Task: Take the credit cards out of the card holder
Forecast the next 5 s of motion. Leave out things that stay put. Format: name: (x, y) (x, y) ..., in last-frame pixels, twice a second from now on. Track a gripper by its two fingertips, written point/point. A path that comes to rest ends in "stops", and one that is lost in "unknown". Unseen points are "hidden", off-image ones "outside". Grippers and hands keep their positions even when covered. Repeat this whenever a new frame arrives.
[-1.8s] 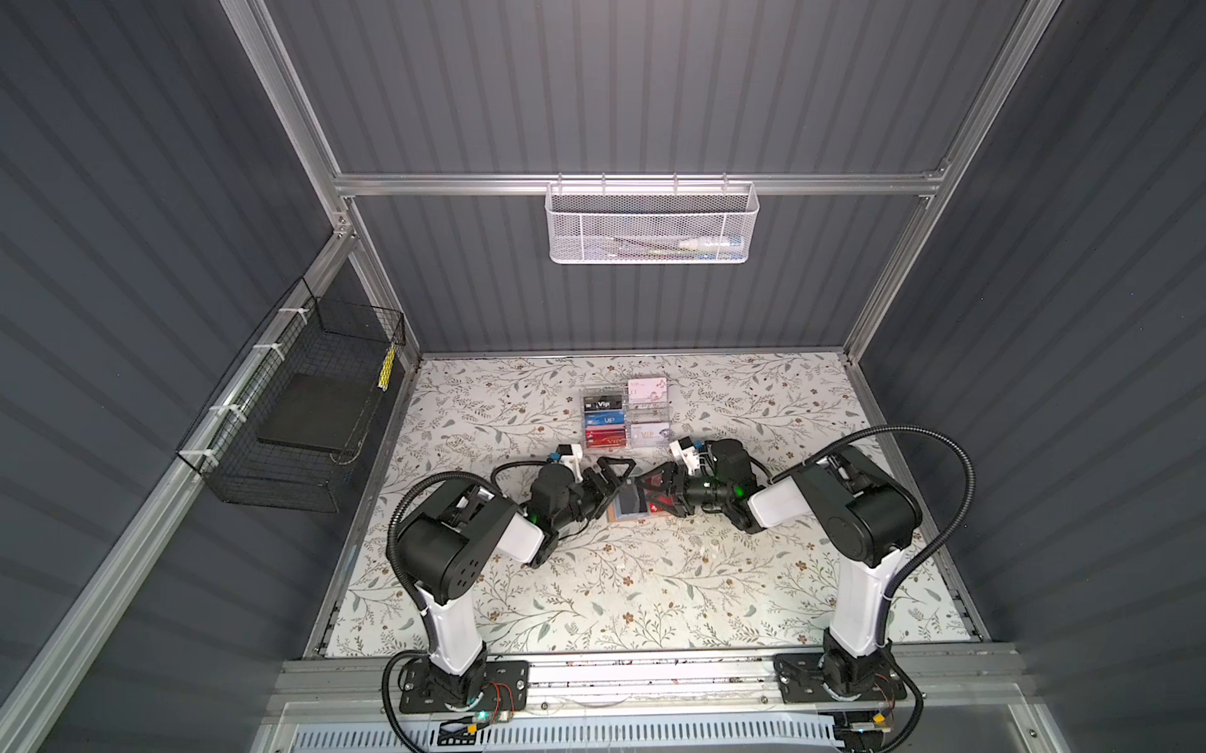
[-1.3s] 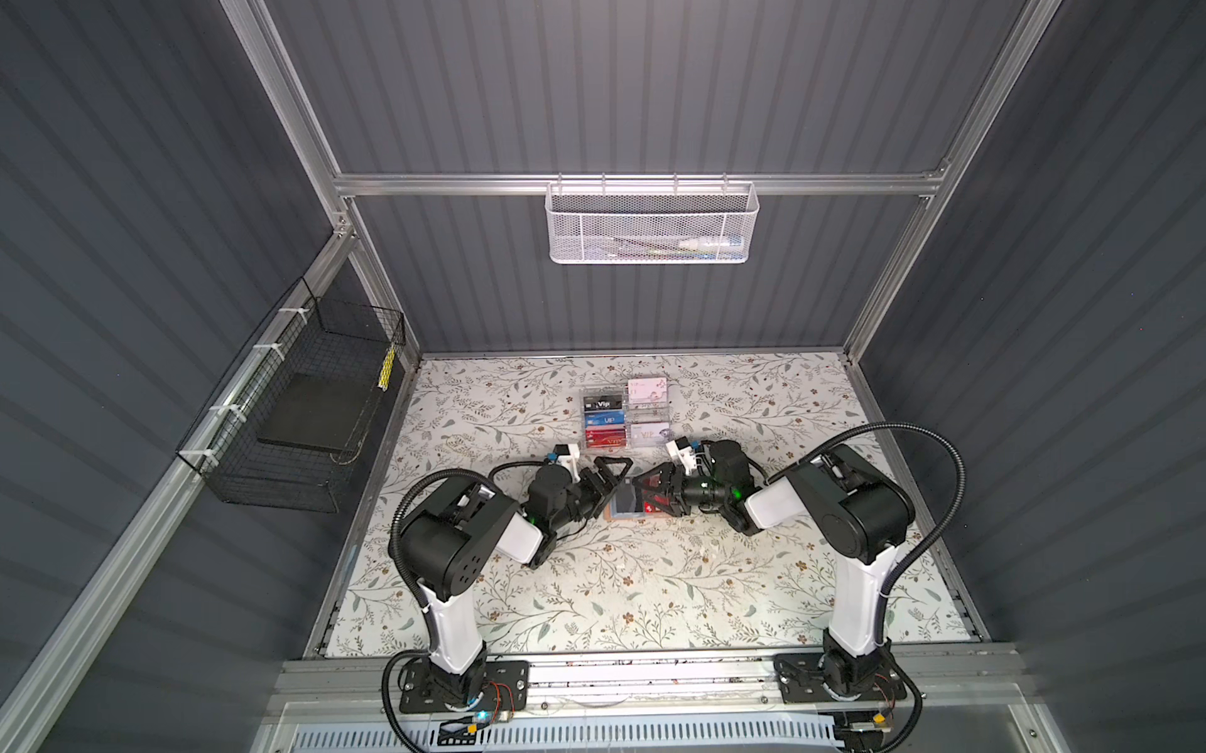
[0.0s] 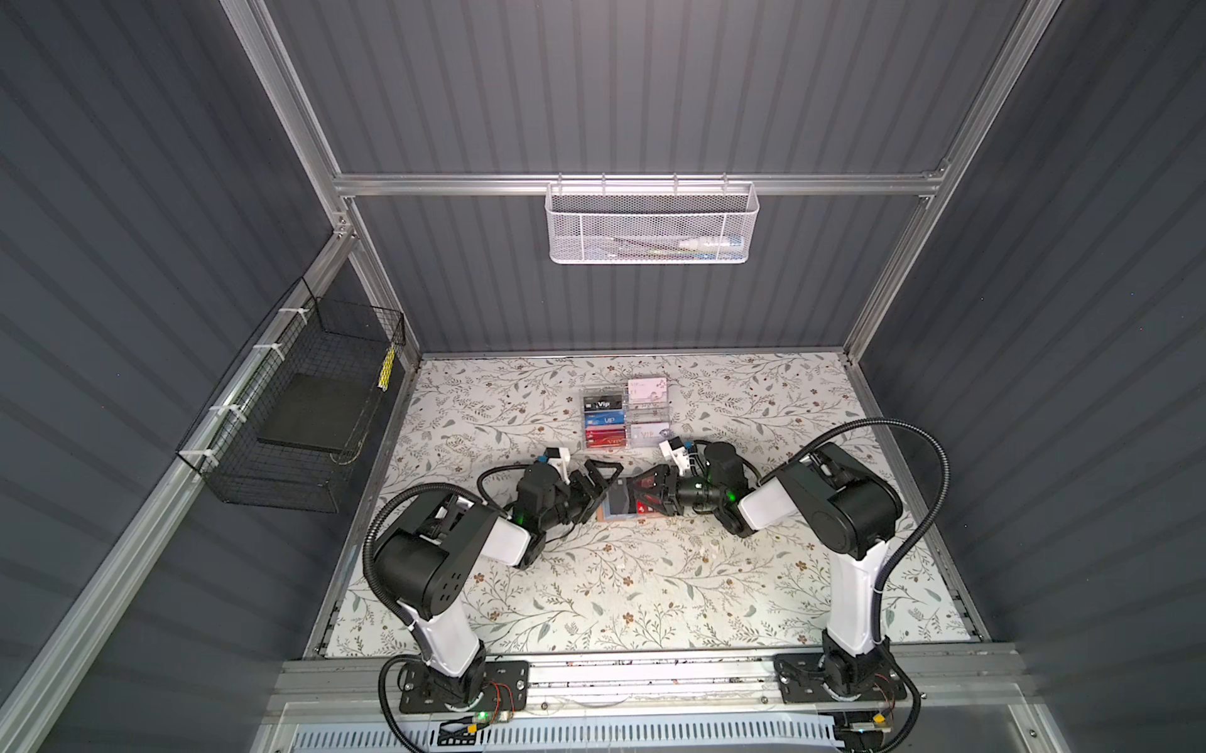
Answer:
black credit card: (631, 493) (631, 493) (629, 492) (628, 491) (630, 491) (632, 491) (635, 492) (639, 493) (644, 492) (654, 489) (665, 472)
robot's right gripper: (627, 484)/(634, 497) (627, 488)/(636, 500) (625, 485)/(633, 497) (624, 485)/(630, 497) (623, 491)/(627, 498) (625, 497)/(627, 499) (633, 497)/(634, 498) (639, 500)/(640, 501) (647, 499)/(648, 500) (662, 495)/(663, 496) (668, 484)/(670, 483)

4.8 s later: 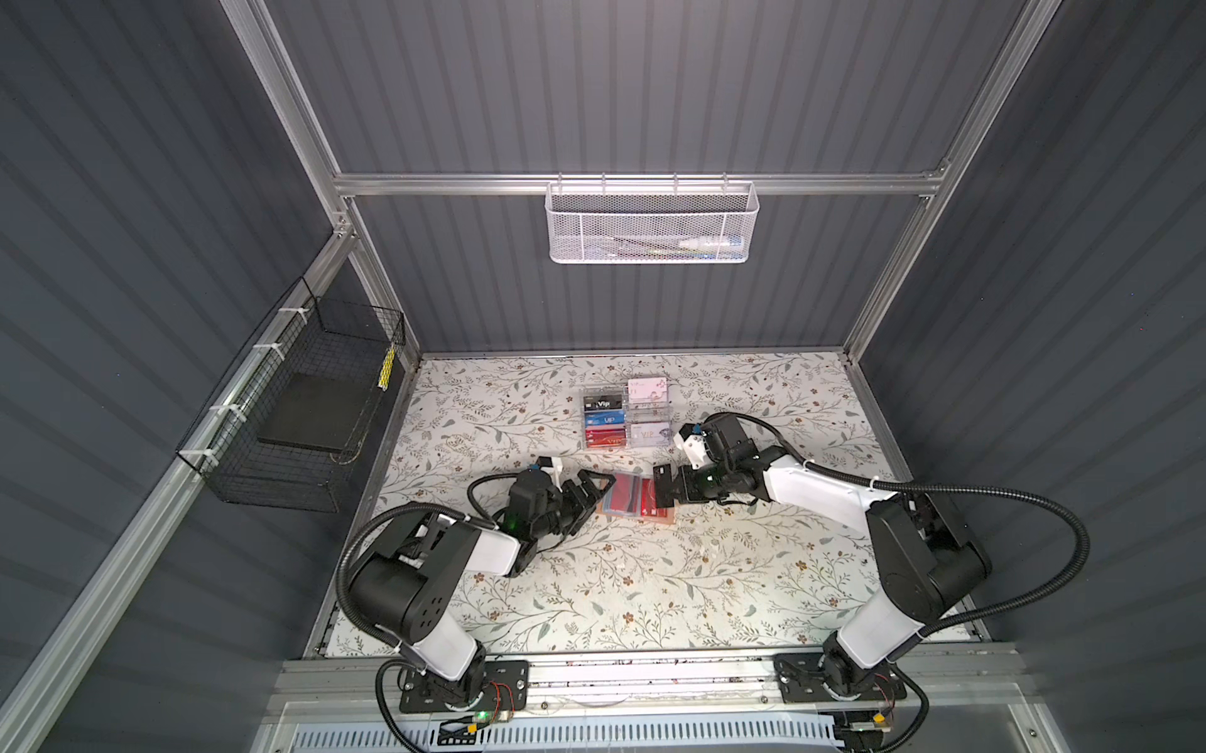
black credit card: (663, 486) (668, 450) (667, 418) (650, 401) stops
robot's left gripper: (594, 505)/(613, 479) (576, 496)/(603, 475) (569, 494)/(600, 474) (555, 472)/(583, 447) (550, 469)/(575, 443) stops
robot's right gripper: (668, 493)/(670, 492) (677, 457)/(679, 456) (678, 423)/(679, 421) (650, 393)/(650, 391) (638, 401)/(638, 399) (644, 398)/(644, 396) (651, 399)/(651, 397) stops

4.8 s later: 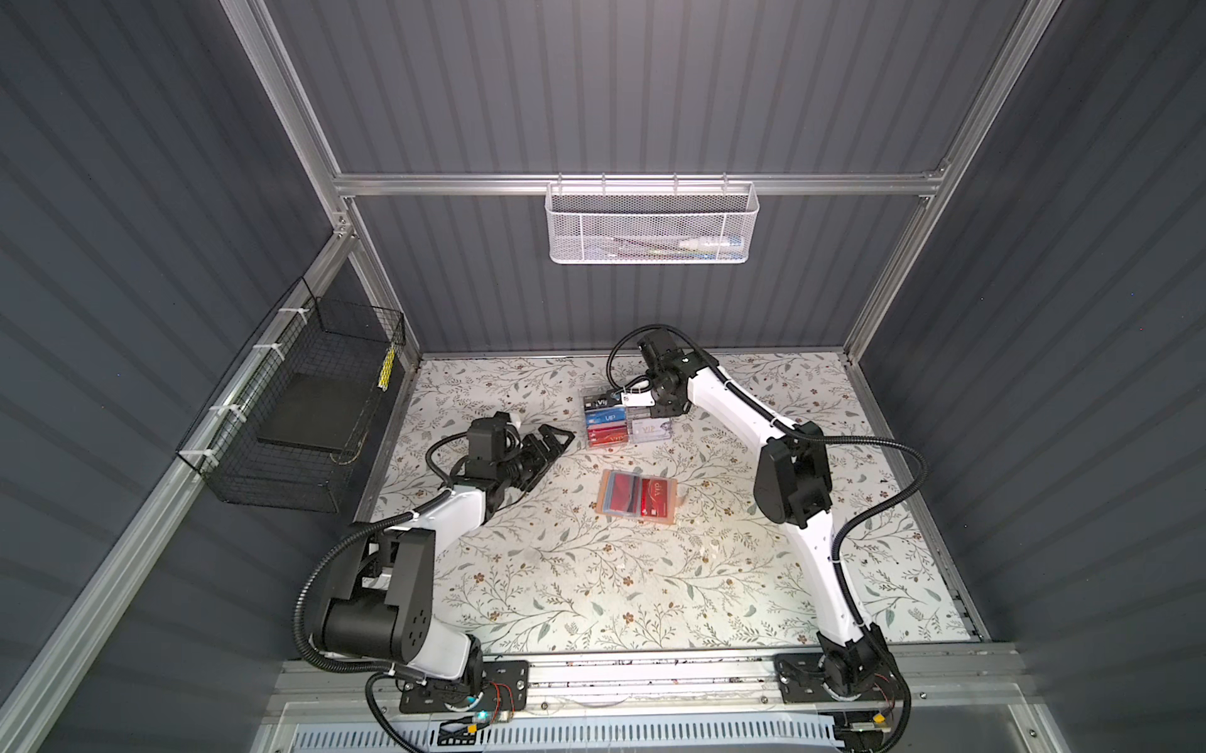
robot's left gripper: (550, 463)/(572, 435) (550, 462)/(572, 434) (550, 463)/(572, 435) (550, 456)/(572, 430) (568, 455)/(592, 430) (569, 460)/(593, 435) (570, 460)/(594, 434) (571, 456)/(595, 430) (571, 454)/(594, 429) (577, 467)/(604, 445) (597, 483)/(630, 466)
robot's right gripper: (654, 404)/(653, 398) (653, 407)/(652, 395) (654, 397)/(655, 378) (646, 395)/(670, 354) (630, 406)/(664, 397) (620, 421)/(650, 423) (620, 397)/(648, 402) (619, 388)/(645, 393) (624, 396)/(650, 401) (635, 413)/(669, 413) (681, 434)/(726, 436)

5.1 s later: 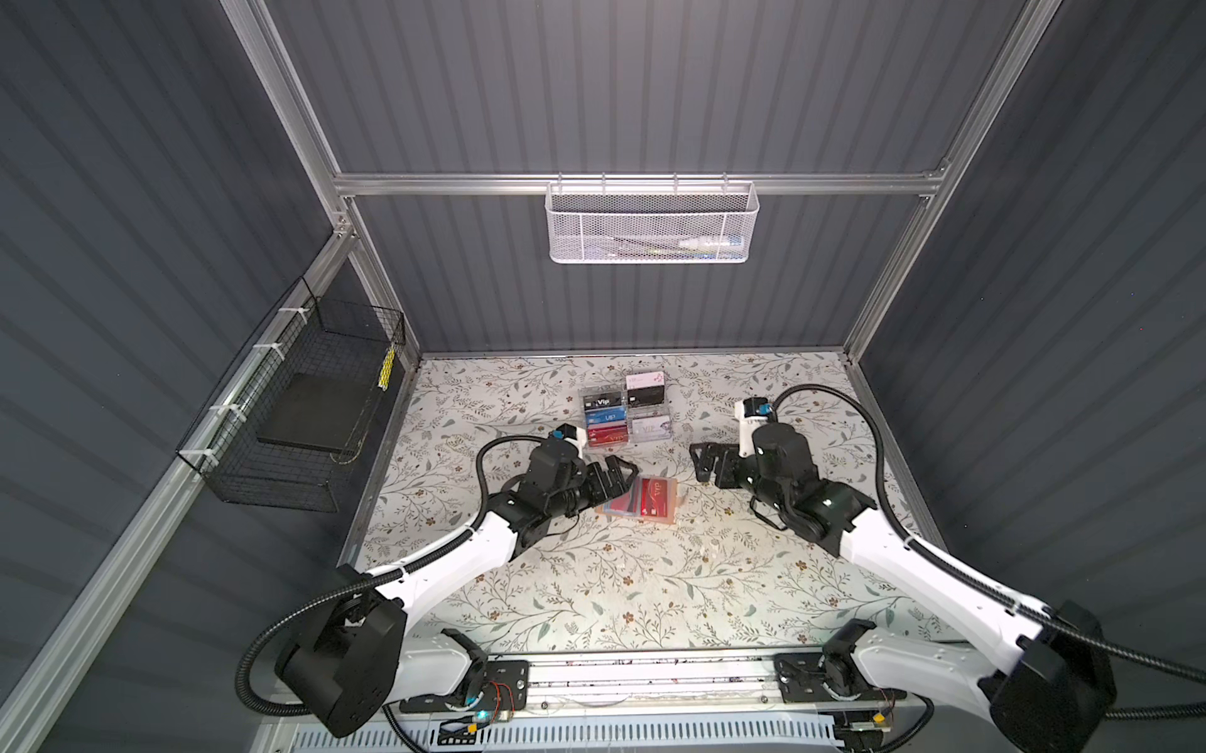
robot's right gripper: (692, 446)/(736, 447) (681, 496)/(717, 493) (651, 497)/(683, 500) (639, 479)/(669, 490) (662, 474)/(689, 492) (658, 467)/(683, 481) (649, 480)/(673, 495) (648, 479)/(672, 496) (643, 477)/(665, 495) (637, 478)/(657, 496) (632, 482)/(649, 499)

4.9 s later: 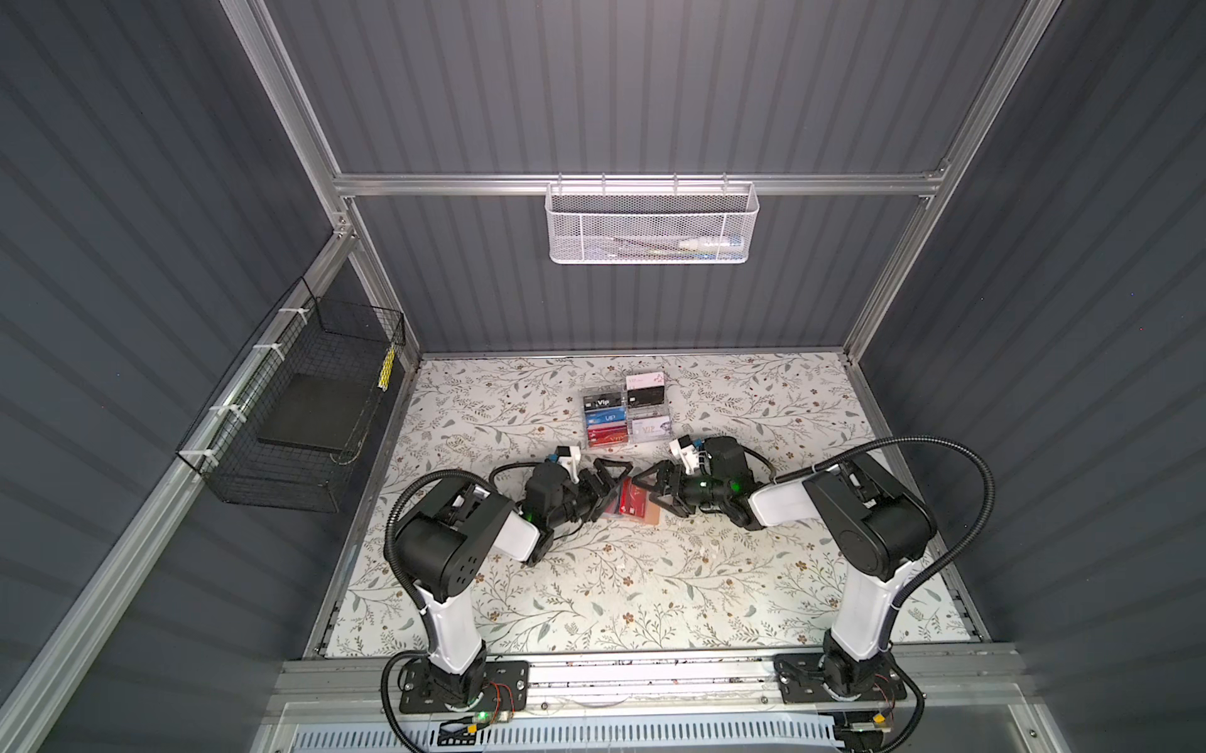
robot's left gripper: (617, 493)/(632, 468) (618, 494)/(630, 473) (619, 499)/(627, 485) (619, 505)/(627, 496) stops

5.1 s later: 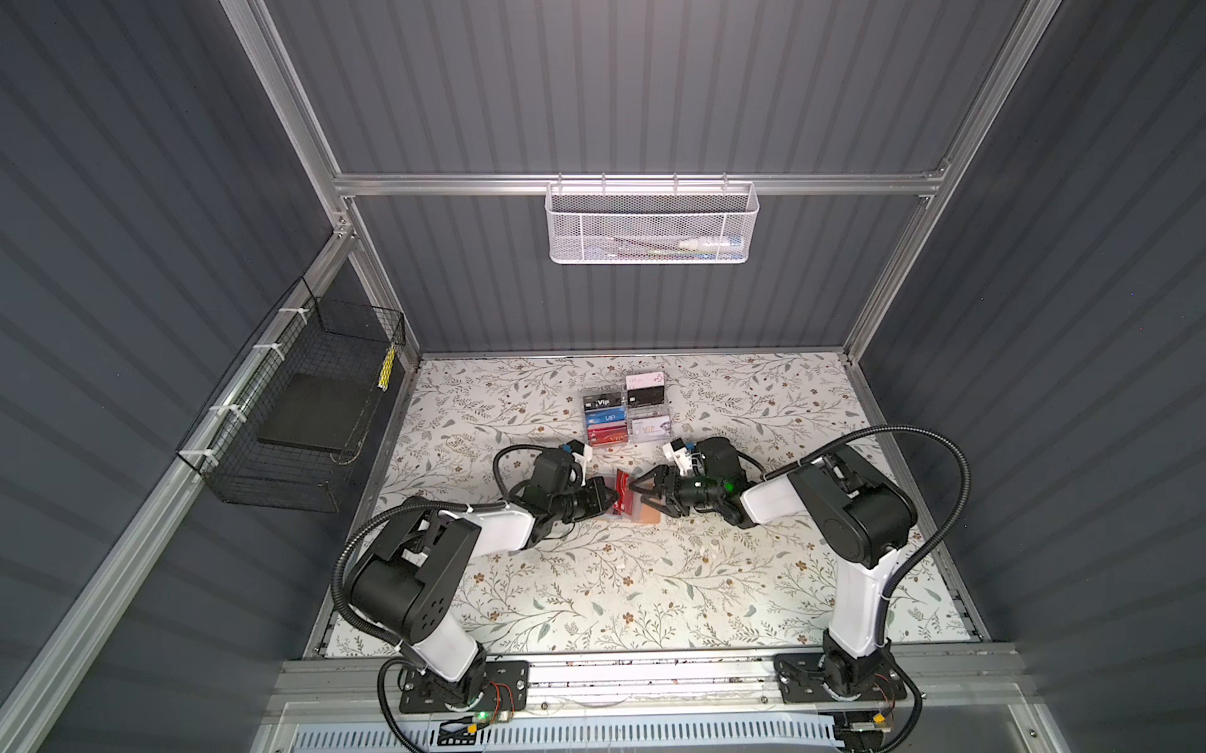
red credit card: (622, 491) (616, 473) (607, 439) (629, 412) (652, 386) (654, 401) (652, 401) (650, 406) stops
robot's left gripper: (618, 497)/(619, 496) (611, 479)/(612, 479) (601, 443)/(602, 443) (618, 405)/(619, 406) (643, 388)/(644, 389) (647, 401)/(647, 402) (644, 398)/(645, 399) (640, 402)/(641, 403) (639, 407)/(639, 408) stops
robot's right gripper: (630, 487)/(641, 501) (628, 483)/(644, 502) (633, 478)/(648, 495) (663, 449)/(691, 456) (683, 423)/(718, 432) (701, 416)/(734, 429) (696, 421)/(727, 435) stops

